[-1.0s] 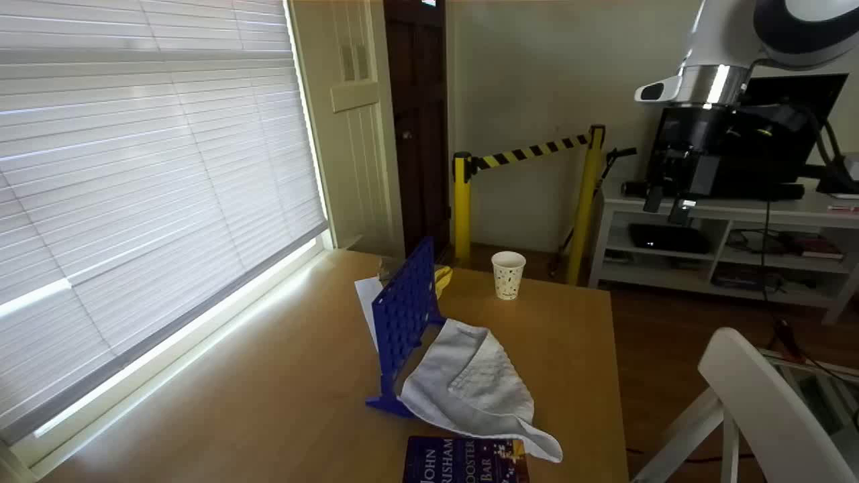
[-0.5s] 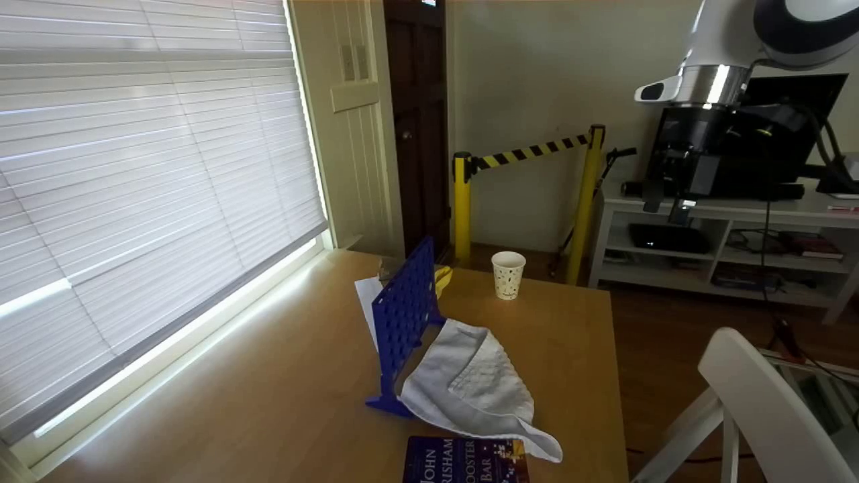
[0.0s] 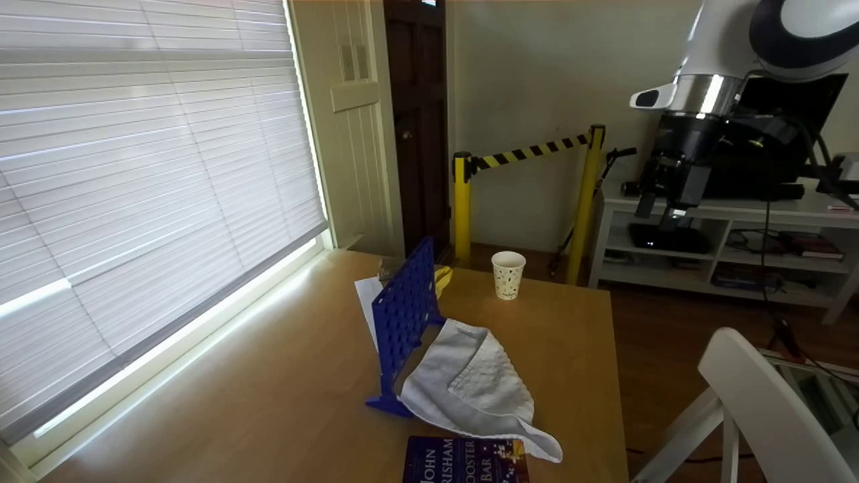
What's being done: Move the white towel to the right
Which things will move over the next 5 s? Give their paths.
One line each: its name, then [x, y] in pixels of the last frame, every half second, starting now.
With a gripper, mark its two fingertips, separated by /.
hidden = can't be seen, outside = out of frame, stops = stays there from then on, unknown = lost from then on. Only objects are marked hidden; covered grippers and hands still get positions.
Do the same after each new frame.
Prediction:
white towel: [470, 386] [470, 386] [470, 386] [470, 386] [470, 386] [470, 386] [470, 386] [466, 384] [480, 378] [504, 372] [528, 367]
gripper: [642, 217]/[664, 231] [597, 260]/[611, 279] [546, 304]/[555, 334] [529, 331]/[537, 370] [532, 339]/[538, 378] [523, 352]/[527, 392] [489, 366]/[485, 406] [472, 370]/[464, 398] [466, 376]/[464, 384] [493, 365]/[492, 369] [516, 338]/[515, 341]

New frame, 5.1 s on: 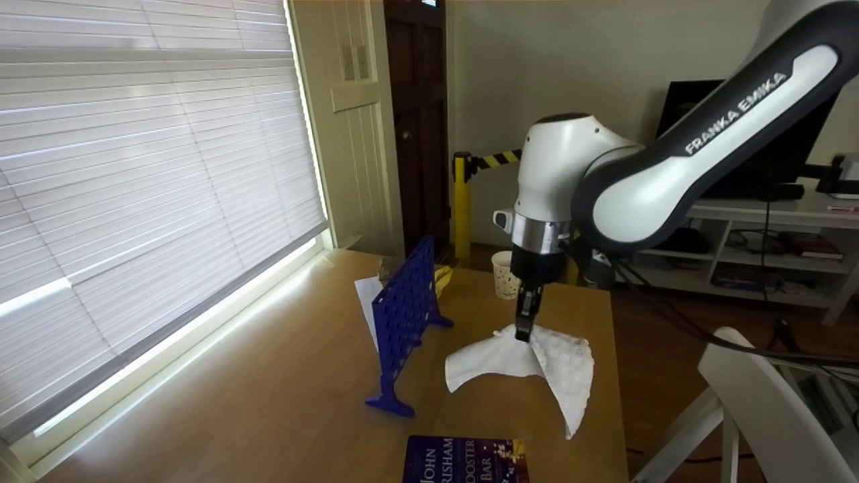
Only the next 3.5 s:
white towel: [534, 365] [538, 361] [542, 357] [543, 351] [533, 336] stops
gripper: [524, 335]/[523, 338] [542, 325]/[542, 327] [541, 323]/[541, 325] [541, 318]/[540, 321] [536, 314]/[535, 317] [536, 306]/[534, 313] [517, 291]/[509, 312] [521, 277]/[507, 300]

